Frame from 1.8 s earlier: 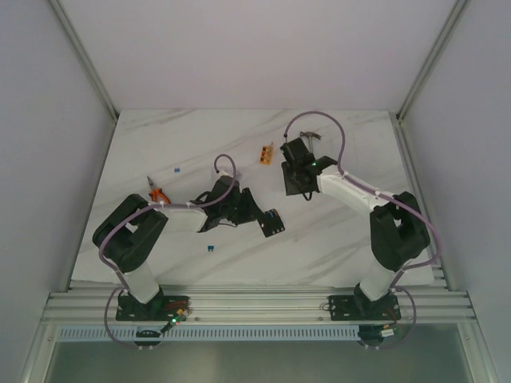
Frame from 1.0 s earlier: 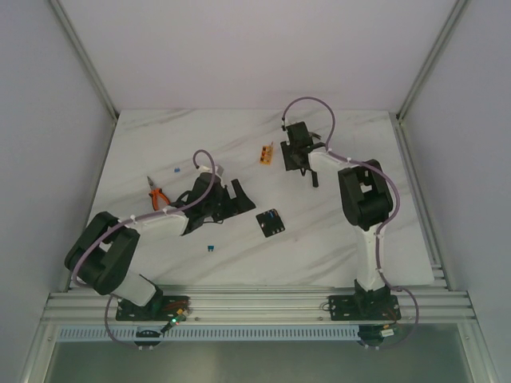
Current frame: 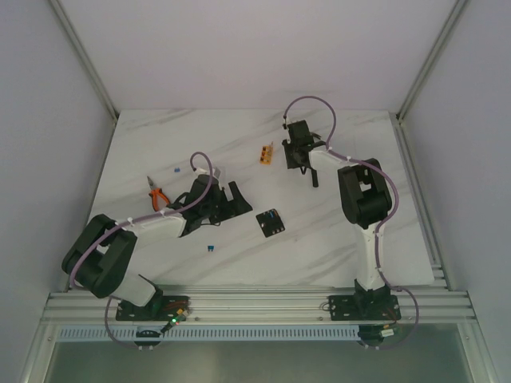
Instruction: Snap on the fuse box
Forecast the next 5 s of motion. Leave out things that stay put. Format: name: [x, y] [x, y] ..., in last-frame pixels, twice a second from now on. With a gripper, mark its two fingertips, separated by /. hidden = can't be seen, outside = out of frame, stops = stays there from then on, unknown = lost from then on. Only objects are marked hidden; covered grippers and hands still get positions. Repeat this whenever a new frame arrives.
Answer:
robot's left gripper: [231, 215]/[251, 208] [231, 215]/[250, 208] [231, 213]/[250, 206] [231, 213]/[250, 206] [231, 214]/[250, 206] [231, 214]/[250, 206] [231, 214]/[250, 206] [231, 214]/[251, 207] [231, 215]/[251, 208] [233, 214]/[252, 207] [245, 205]/[259, 199]
robot's right gripper: [291, 164]/[296, 163] [296, 181]/[301, 180] [297, 215]/[303, 213] [295, 218]/[305, 216] [297, 217]/[306, 215] [298, 216]/[306, 213] [297, 216]/[304, 213] [298, 217]/[305, 214] [297, 217]/[303, 214] [296, 217]/[301, 215] [275, 205]/[280, 201]

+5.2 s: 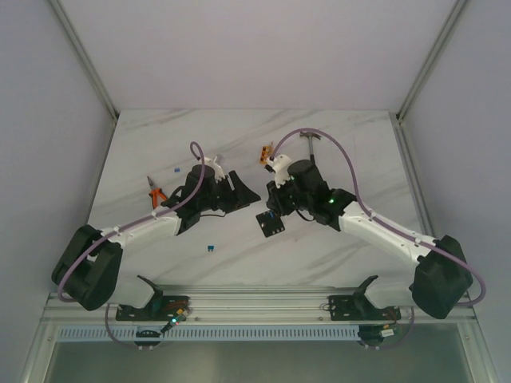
robot's left gripper: [250, 203]/[260, 198] [257, 201]/[262, 199] [259, 201]/[262, 200] [258, 201]/[260, 199] [257, 200]/[258, 199] [255, 197]/[255, 197] [243, 190]/[243, 190] [237, 188]/[237, 188] [237, 184]/[237, 184] [239, 184]/[239, 184] [237, 193]/[238, 190]
robot's right gripper: [267, 205]/[272, 201] [261, 207]/[266, 203] [261, 206]/[265, 202] [259, 205]/[263, 201] [257, 204]/[261, 201] [254, 202]/[261, 198] [255, 196]/[263, 194] [245, 188]/[248, 187] [243, 186]/[245, 186] [244, 185]/[244, 185] [249, 193]/[249, 193]

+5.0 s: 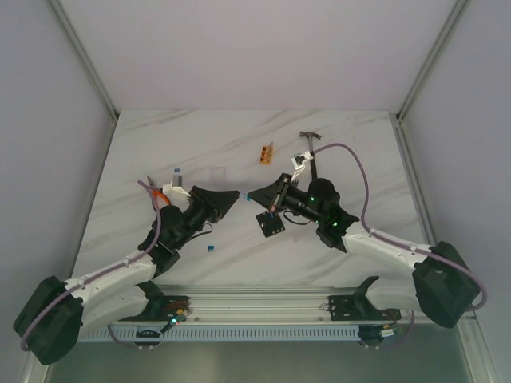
blue blade fuse: [247, 198] [261, 206] [273, 213] stops
robot's left gripper: [237, 194]/[238, 191] [240, 215]/[247, 210] [250, 222]/[261, 216] [257, 227]/[263, 223] [259, 226]/[264, 224] stops
robot's right gripper: [249, 194]/[249, 194] [262, 202]/[262, 202] [276, 213]/[277, 213] stops

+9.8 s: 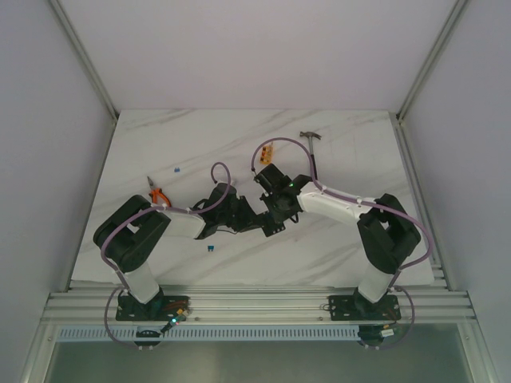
robot's left gripper: [261, 225]/[264, 223] [261, 225]/[264, 223] [261, 225]/[264, 223] [261, 225]/[264, 223] [261, 225]/[263, 224] [260, 226]/[263, 224] [258, 225]/[263, 222] [241, 220]/[254, 215] [207, 233]/[224, 229] [199, 245]/[213, 243] [203, 248]/[213, 247]
robot's right gripper: [278, 220]/[281, 219] [280, 219]/[280, 219] [280, 219]/[280, 219] [279, 220]/[280, 220] [279, 222]/[279, 222] [278, 221]/[278, 220] [273, 217]/[277, 216] [271, 222]/[286, 215] [267, 215]/[292, 205] stops

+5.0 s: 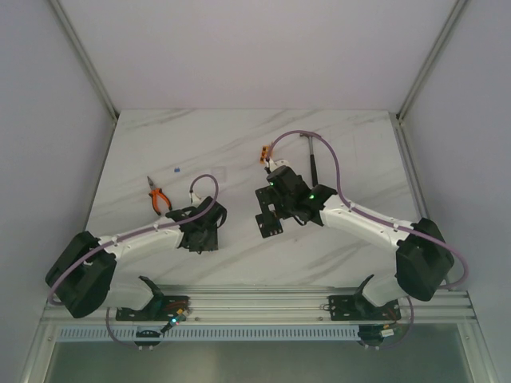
robot's left gripper: [203, 248]/[213, 247] [205, 246]/[213, 246] [214, 241]/[219, 241] [231, 225]/[235, 225] [220, 228]/[231, 227] [210, 247]/[226, 246] [212, 263]/[230, 261] [219, 287]/[233, 286] [223, 289]/[237, 287] [224, 292]/[232, 291] [228, 288]/[232, 287]
robot's right gripper: [266, 214]/[291, 205] [266, 215]/[291, 205] [263, 215]/[289, 205] [262, 216]/[287, 206] [257, 225]/[280, 214] [255, 226]/[278, 213] [254, 232]/[274, 216] [254, 226]/[274, 210] [256, 221]/[277, 206] stops

